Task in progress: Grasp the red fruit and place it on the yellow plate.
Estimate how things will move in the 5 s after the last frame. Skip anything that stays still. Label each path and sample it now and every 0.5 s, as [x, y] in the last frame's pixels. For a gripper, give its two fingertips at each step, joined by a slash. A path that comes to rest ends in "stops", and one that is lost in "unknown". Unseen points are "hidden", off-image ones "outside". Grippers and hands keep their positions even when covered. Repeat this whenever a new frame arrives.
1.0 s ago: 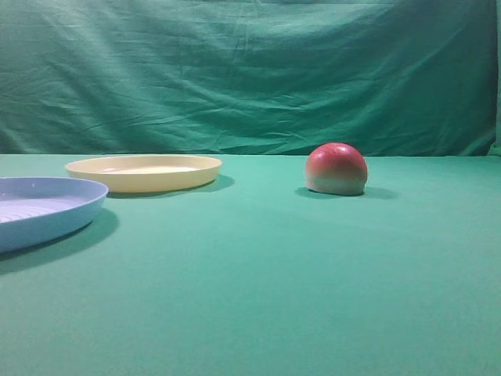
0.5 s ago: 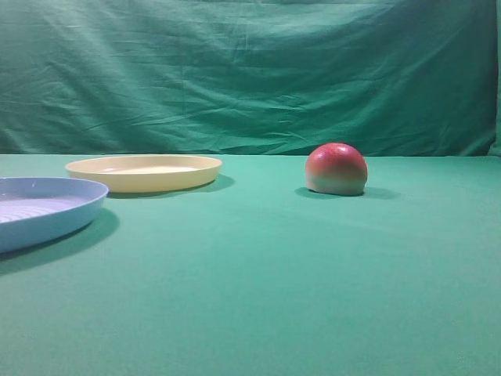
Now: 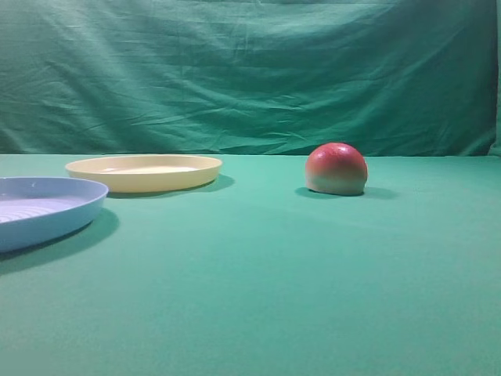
red fruit: [337, 168] [337, 168] [337, 168] [337, 168] [337, 168] [337, 168] [337, 168] [333, 168] [299, 126] [225, 75] [151, 118]
black robot gripper: outside outside outside outside outside outside [320, 139]/[387, 136] [315, 178]/[362, 171] [290, 138]/[322, 127] [217, 85]/[248, 76] [136, 122]/[180, 115]

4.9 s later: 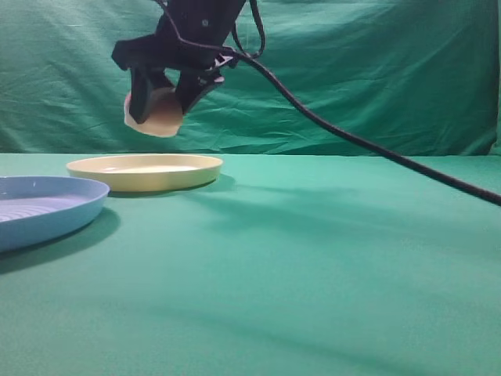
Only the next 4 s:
red fruit: [153, 111] [138, 156] stops
black robot gripper: [138, 122]/[179, 115] [127, 124]/[186, 116] outside outside outside outside outside outside outside

